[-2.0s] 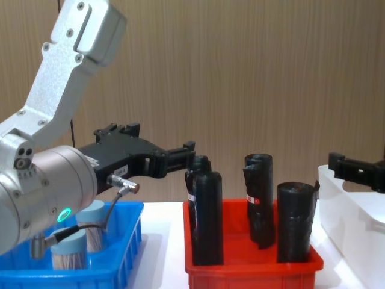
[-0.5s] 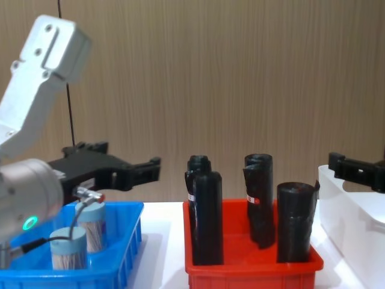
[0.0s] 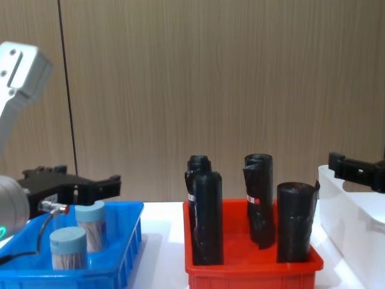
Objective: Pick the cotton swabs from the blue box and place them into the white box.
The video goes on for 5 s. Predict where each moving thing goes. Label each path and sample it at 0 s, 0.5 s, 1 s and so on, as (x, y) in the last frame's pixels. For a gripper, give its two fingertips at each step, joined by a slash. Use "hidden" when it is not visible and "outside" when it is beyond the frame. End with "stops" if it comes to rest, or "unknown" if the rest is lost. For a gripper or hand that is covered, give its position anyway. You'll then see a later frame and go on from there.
clear jar with blue lid: (69, 258) (69, 258) (69, 258) (69, 258) (69, 257) (72, 249) (89, 214) (117, 182) (151, 161) (184, 153) (207, 152)
left gripper: (64, 173)/(117, 184) (42, 199)/(95, 207) (37, 216)/(88, 222) (42, 229)/(91, 231) (48, 236)/(91, 237) (63, 231)/(89, 232) (76, 195)/(105, 198) (102, 162)/(132, 166) (135, 140)/(163, 145) (167, 129)/(193, 133) (189, 127)/(211, 129)

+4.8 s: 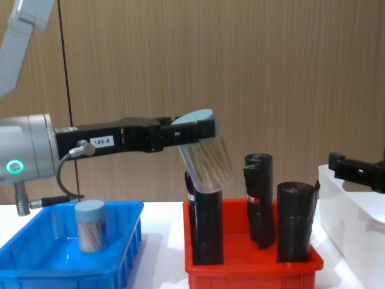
clear jar with blue lid: (204, 151) (211, 153) (218, 156) (221, 157) (221, 158) (221, 158) (221, 158) (221, 158) (219, 158) (217, 156) (255, 143)
left gripper: (186, 126)/(209, 128) (193, 128)/(214, 130) (199, 130)/(218, 132) (201, 131)/(220, 133) (201, 131)/(221, 133) (202, 131)/(221, 133) (202, 131)/(221, 133) (202, 131)/(221, 133) (202, 131)/(221, 133) (197, 129)/(222, 134) (196, 128)/(223, 134)
right gripper: (332, 161)/(384, 150) (331, 162)/(384, 151) (329, 163)/(383, 152) (312, 168)/(362, 153) (283, 176)/(327, 155) (251, 183)/(284, 159) (220, 189)/(247, 164) (209, 193)/(237, 167) (207, 190)/(228, 171) (205, 187)/(224, 171) (242, 172)/(265, 158)

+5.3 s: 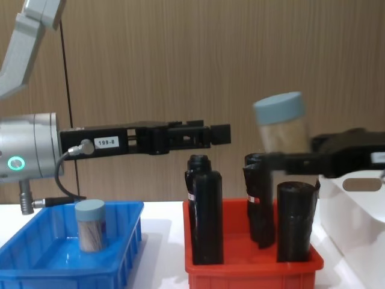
clear jar with blue lid: (284, 134) (353, 121) (381, 154) (384, 224) (384, 241) stops
left gripper: (196, 128)/(223, 134) (196, 128)/(223, 134) (196, 128)/(223, 134) (196, 128)/(223, 134) (196, 131)/(224, 139) (190, 136)/(223, 146) (182, 141)/(220, 155) (173, 146)/(218, 163) (160, 144)/(210, 163) (145, 136)/(200, 156) (136, 130)/(192, 151)
right gripper: (270, 161)/(296, 148) (339, 146)/(365, 135) (369, 159)/(384, 149) (380, 182)/(384, 173) (377, 186)/(384, 174) (367, 181)/(384, 169) (352, 174)/(384, 162) (338, 166)/(384, 154) (332, 161)/(384, 150) (332, 161)/(384, 150) (329, 165)/(382, 153)

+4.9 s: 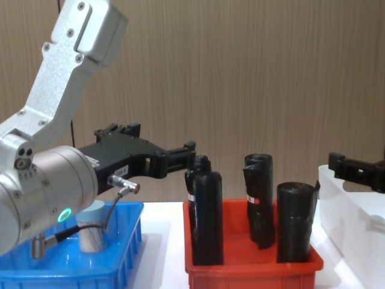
black trash bag roll: (295, 229) (295, 229) (295, 229) (295, 229) (295, 229) (295, 229) (292, 223) (291, 186) (309, 129) (362, 117) (384, 144)
right gripper: (332, 161)/(384, 150) (319, 179)/(370, 164) (304, 197)/(355, 179) (287, 209)/(336, 191) (276, 210)/(325, 192) (272, 209)/(309, 195) (273, 195)/(303, 185) (274, 150)/(305, 141) (292, 93)/(322, 85) (345, 83)/(374, 76) (382, 108)/(384, 102)

